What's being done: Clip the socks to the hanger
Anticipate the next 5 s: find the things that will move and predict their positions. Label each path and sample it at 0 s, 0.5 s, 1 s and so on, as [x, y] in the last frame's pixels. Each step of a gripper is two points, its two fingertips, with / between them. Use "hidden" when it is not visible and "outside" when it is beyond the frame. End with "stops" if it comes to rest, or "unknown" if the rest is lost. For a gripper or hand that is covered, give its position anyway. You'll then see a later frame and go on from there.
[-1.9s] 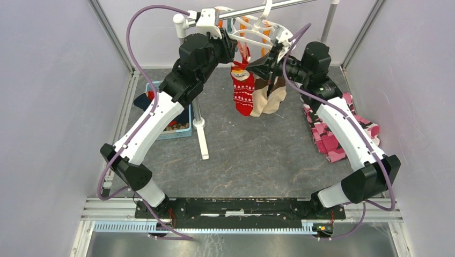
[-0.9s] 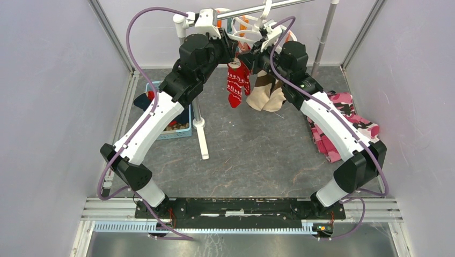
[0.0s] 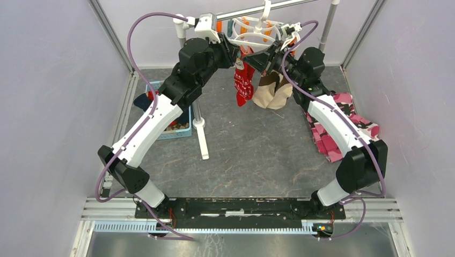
red Santa sock: [242, 81] [243, 86] [243, 92] [241, 93] [239, 95] [238, 93] stops
robot's left gripper: [234, 48]/[239, 47] [235, 50]/[240, 49] [235, 51]/[239, 50] [229, 51]/[233, 50] [225, 54]/[229, 52] stops
robot's right gripper: [243, 57]/[243, 57] [241, 62]/[241, 62] [246, 71]/[246, 71] [243, 83]/[243, 83] [241, 69]/[241, 69] [233, 67]/[233, 67] stops

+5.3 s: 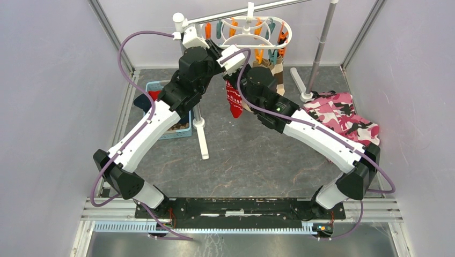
red Santa sock: [235, 91] [235, 91] [236, 90] [237, 88] [234, 90] [231, 93] [234, 96] [242, 101] [257, 113] [271, 117] [282, 110]
robot's left gripper: [224, 54]/[229, 52] [224, 53]/[229, 52] [224, 53]/[229, 52] [218, 55]/[229, 50] [213, 56]/[229, 48] [212, 57]/[229, 49] [210, 61]/[227, 54] [194, 78]/[213, 85] [199, 99]/[217, 110] [199, 95]/[215, 105] [223, 103]/[236, 115]
robot's right gripper: [231, 62]/[231, 62] [232, 60]/[232, 60] [232, 60]/[232, 60] [233, 58]/[233, 58] [229, 61]/[229, 61] [225, 69]/[226, 68] [228, 70]/[228, 70] [238, 74]/[238, 74] [254, 103]/[254, 103] [286, 77]/[286, 77] [300, 72]/[300, 72]

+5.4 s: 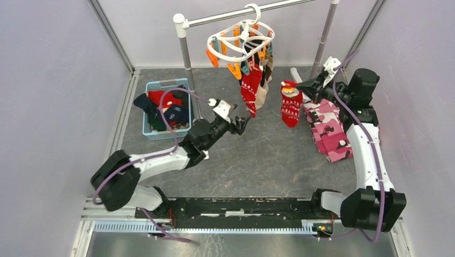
red Santa sock: [291, 104] [278, 117] [246, 118] [242, 111] [243, 103] [244, 100] stops
robot's left gripper: [238, 105]/[251, 115] [250, 99]/[260, 108] [238, 121]/[248, 130] [217, 115]/[230, 123] [221, 77]/[238, 79] [223, 68]/[239, 65] [221, 61]/[237, 59] [222, 53]/[235, 51] stops
robot's right gripper: [297, 85]/[297, 85] [279, 95]/[279, 95] [243, 88]/[243, 88] [248, 74]/[248, 74] stops

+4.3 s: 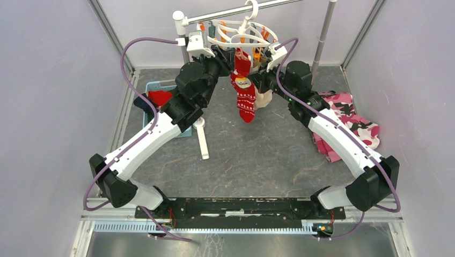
robot's left gripper: [225, 49]/[233, 48] [222, 51]/[235, 49] [225, 51]/[232, 50] [223, 52]/[234, 50] [220, 50]/[231, 49] [222, 50]/[230, 49] [215, 51]/[230, 48] [215, 48]/[224, 46] [219, 46]/[224, 45] [211, 55]/[226, 53] [200, 66]/[214, 67]

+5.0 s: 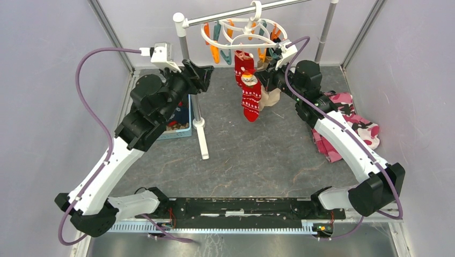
red Santa sock: [250, 96] [251, 96] [251, 96] [251, 95] [252, 95] [252, 94] [253, 94] [251, 96] [248, 105] [232, 111] [236, 96]
robot's left gripper: [199, 67]/[213, 67] [228, 64]/[241, 65] [222, 57]/[237, 56] [222, 54]/[236, 54] [219, 50]/[232, 50] [221, 49]/[233, 49] stops
robot's right gripper: [257, 71]/[257, 71] [257, 71]/[257, 71] [257, 71]/[257, 71] [257, 71]/[257, 71] [258, 71]/[258, 71] [259, 70]/[259, 70] [259, 71]/[259, 71] [257, 73]/[257, 73] [250, 84]/[250, 84] [231, 83]/[231, 83] [242, 69]/[242, 69]

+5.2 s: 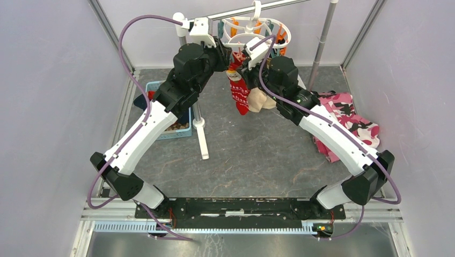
red Santa sock: [238, 89] [234, 88] [235, 87] [236, 87] [237, 88] [238, 88] [237, 87] [233, 85] [234, 85] [231, 83] [235, 84]
robot's left gripper: [225, 49]/[230, 49] [225, 49]/[230, 49] [225, 49]/[230, 48] [226, 48]/[230, 48] [226, 50]/[230, 49] [224, 51]/[232, 50] [217, 55]/[234, 53] [211, 71]/[228, 74] [206, 119]/[221, 133] [212, 130]/[225, 143] [214, 124]/[228, 137]
robot's right gripper: [239, 67]/[239, 67] [235, 64]/[235, 64] [237, 62]/[237, 62] [236, 62]/[236, 62] [236, 60]/[236, 60] [236, 60]/[236, 60] [234, 62]/[240, 58] [240, 81]/[254, 63] [275, 119]/[284, 99] [278, 112]/[288, 97] [277, 80]/[281, 79]

